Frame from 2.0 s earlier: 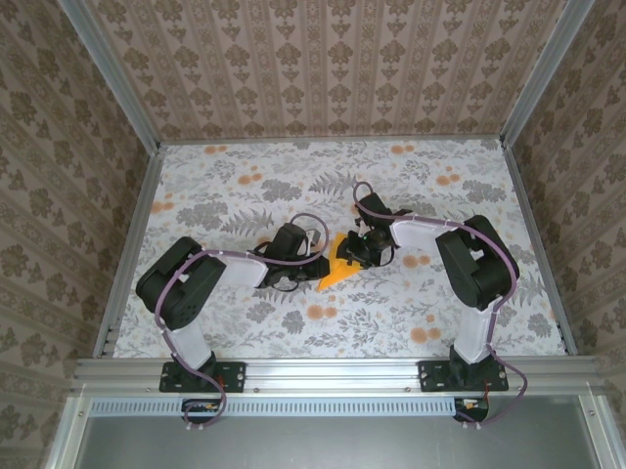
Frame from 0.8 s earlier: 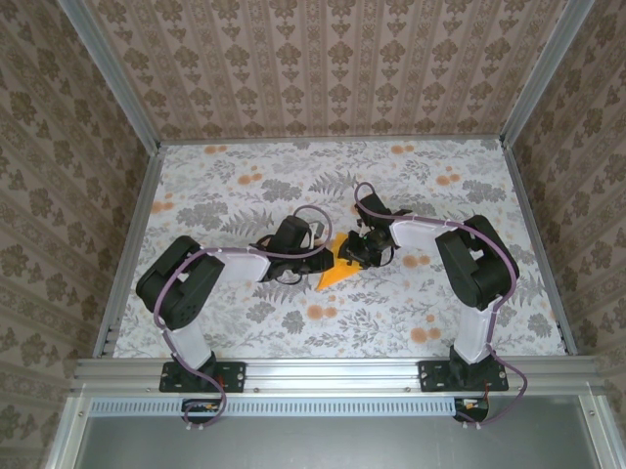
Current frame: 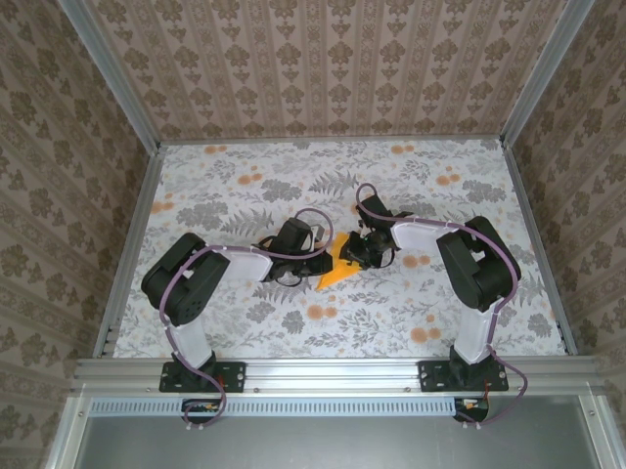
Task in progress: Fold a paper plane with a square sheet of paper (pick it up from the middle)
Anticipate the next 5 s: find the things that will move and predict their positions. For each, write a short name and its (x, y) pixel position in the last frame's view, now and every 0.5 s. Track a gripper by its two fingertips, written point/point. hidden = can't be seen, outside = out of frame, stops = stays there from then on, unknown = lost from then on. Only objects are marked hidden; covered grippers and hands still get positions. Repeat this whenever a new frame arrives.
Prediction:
robot's right gripper: (345, 263)/(351, 267) (345, 263)/(352, 267) (345, 261)/(352, 265) (343, 252)/(347, 254) (342, 255)/(345, 257) (347, 257)/(349, 259) (347, 257)/(350, 259) (347, 257)/(350, 259) (347, 257)/(350, 259) (344, 255)/(346, 256) (337, 260)/(339, 261)

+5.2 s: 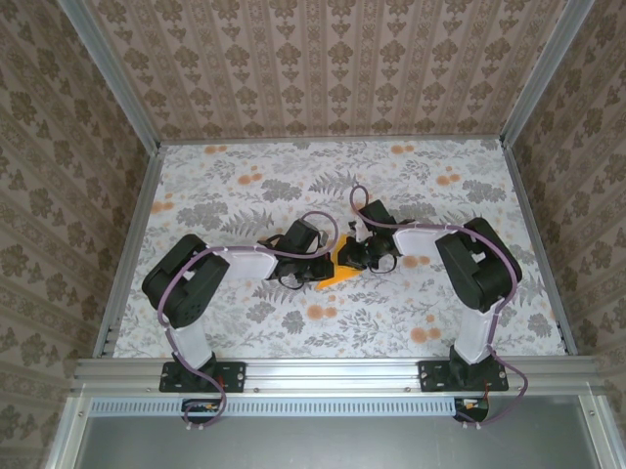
robot's right gripper: (338, 264)/(340, 265) (356, 248)/(358, 249) (361, 238)/(363, 239) (351, 253)/(352, 254) (367, 234)/(369, 234) (338, 259)/(340, 260) stops

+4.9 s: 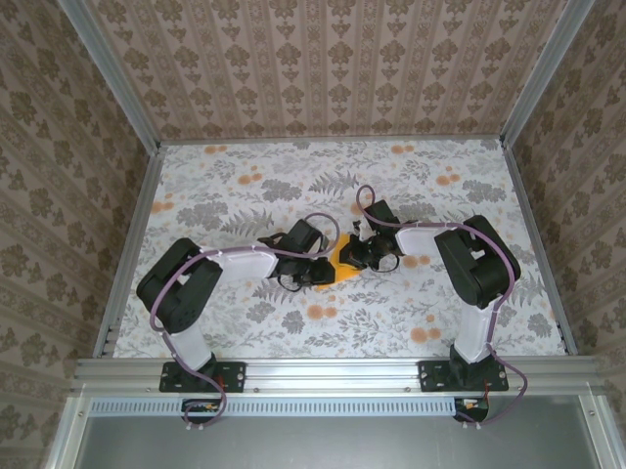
robot's left gripper: (326, 281)/(332, 280) (327, 283)/(332, 283) (324, 283)/(329, 282) (327, 278)/(332, 277) (327, 279)/(331, 278) (326, 281)/(328, 280) (321, 286)/(321, 286) (315, 282)/(315, 282) (324, 275)/(324, 275) stops

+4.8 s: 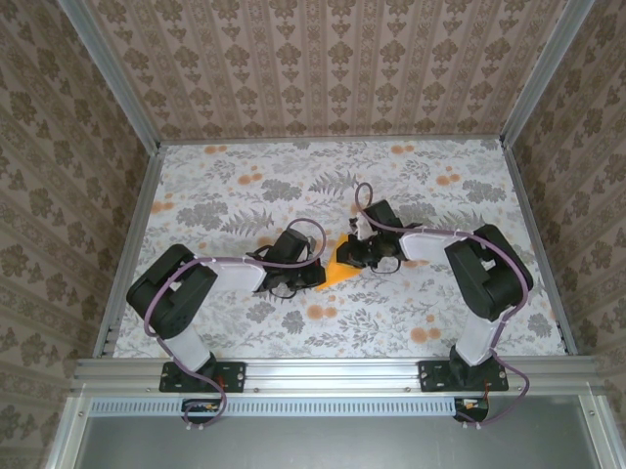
robot's left gripper: (323, 278)/(323, 278) (322, 278)/(322, 278) (322, 279)/(322, 279) (321, 279)/(321, 279) (321, 279)/(321, 279) (321, 279)/(321, 279) (321, 279)/(321, 279) (322, 266)/(330, 264) (320, 265)/(329, 263) (317, 265)/(324, 264) (316, 265)/(323, 264)
robot's right gripper: (335, 261)/(337, 262) (329, 272)/(331, 273) (344, 258)/(346, 258) (343, 253)/(345, 254) (330, 272)/(330, 272) (352, 253)/(353, 253) (371, 235)/(371, 235) (363, 243)/(370, 248) (345, 260)/(353, 266) (342, 257)/(349, 262) (337, 250)/(344, 256)

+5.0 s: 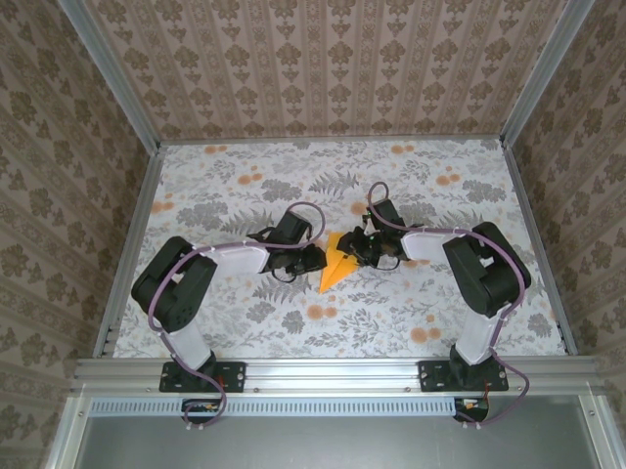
orange folded paper: (339, 258) (337, 258) (332, 235) (322, 221) (321, 222) (312, 227) (306, 235) (301, 244) (305, 246) (305, 247) (308, 253)
robot's left gripper: (316, 265)/(323, 264) (312, 265)/(320, 262) (287, 253)/(311, 242) (308, 240)/(322, 231) (315, 234)/(319, 232) (311, 241)/(312, 241) (274, 240)/(276, 240) (287, 250)/(292, 251) (296, 245)/(317, 241) (245, 254)/(274, 241) (242, 254)/(270, 240)
robot's right gripper: (337, 250)/(344, 256) (335, 257)/(336, 259) (330, 235)/(330, 235) (322, 219)/(322, 219) (321, 220)/(321, 220) (336, 221)/(343, 231) (359, 229)/(378, 236) (369, 236)/(390, 244) (362, 246)/(380, 252) (304, 263)/(316, 264) (308, 276)/(319, 276)

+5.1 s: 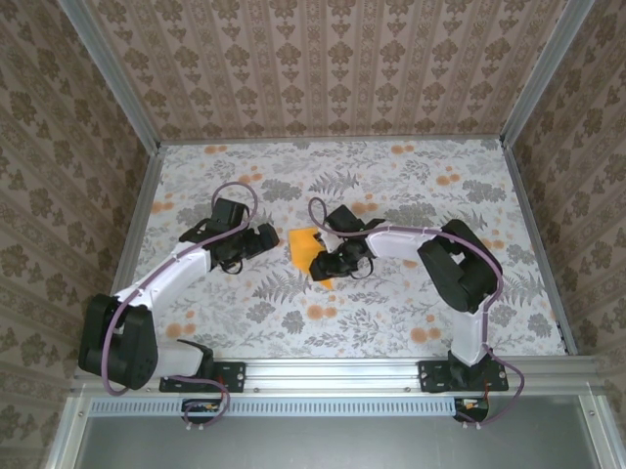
orange folded paper: (309, 254) (312, 254) (316, 255) (319, 255) (321, 256) (324, 256) (324, 256) (326, 256) (325, 256) (322, 256) (319, 257)
robot's left gripper: (243, 254)/(271, 240) (248, 258)/(275, 244) (266, 258)/(289, 244) (284, 267)/(305, 254) (300, 273)/(313, 263) (305, 270)/(314, 263) (313, 265)/(318, 260) (318, 262)/(319, 261) (319, 263)/(319, 263) (320, 260)/(320, 260) (315, 260)/(317, 258)
robot's right gripper: (314, 278)/(324, 276) (317, 260)/(329, 261) (317, 263)/(328, 267) (320, 268)/(330, 268) (327, 262)/(334, 265) (332, 262)/(336, 265) (332, 261)/(336, 265) (333, 251)/(346, 254) (328, 276)/(341, 267) (325, 279)/(335, 268) (325, 273)/(329, 268)

